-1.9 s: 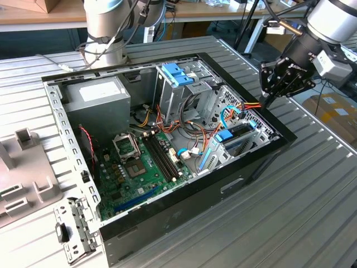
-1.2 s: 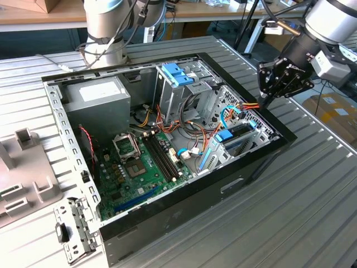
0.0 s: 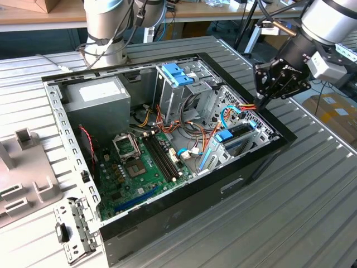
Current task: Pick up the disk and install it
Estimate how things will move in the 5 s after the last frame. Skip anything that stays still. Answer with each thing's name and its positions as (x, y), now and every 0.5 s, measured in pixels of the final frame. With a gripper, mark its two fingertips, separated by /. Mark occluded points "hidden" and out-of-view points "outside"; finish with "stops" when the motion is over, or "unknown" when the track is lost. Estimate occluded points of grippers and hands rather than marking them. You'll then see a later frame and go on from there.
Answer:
black SATA power connector with colored wires: (258, 107) (257, 108) (256, 108) (256, 108) (255, 108) (256, 109) (258, 112) (259, 113) stops
gripper: (259, 103)/(262, 104) (258, 103)/(261, 104) (258, 104)/(261, 104) (257, 104)/(260, 104) (257, 104)/(260, 105) (258, 105)/(261, 106) (260, 108)/(263, 108) stops

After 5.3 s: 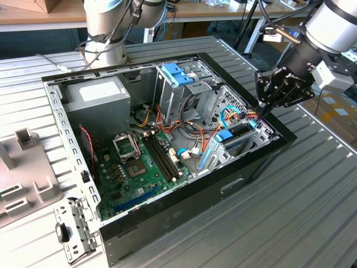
black SATA power connector with colored wires: (259, 115) (256, 117) (255, 117) (253, 118) (249, 120) stops
gripper: (262, 110)/(264, 111) (259, 112)/(262, 113) (257, 113)/(260, 113) (255, 114)/(258, 115) (252, 116)/(255, 116) stops

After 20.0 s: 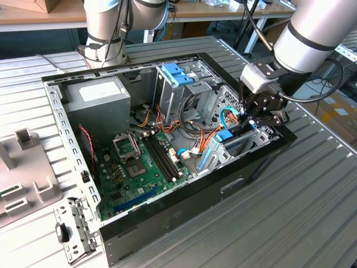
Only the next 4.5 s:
gripper: (245, 121)/(247, 124) (245, 122)/(247, 124) (244, 122)/(247, 125) (245, 118)/(249, 123) (246, 115)/(250, 120) (246, 118)/(246, 118) (246, 119)/(246, 119) (246, 120)/(246, 121) (248, 117)/(248, 117) (253, 112)/(253, 113)

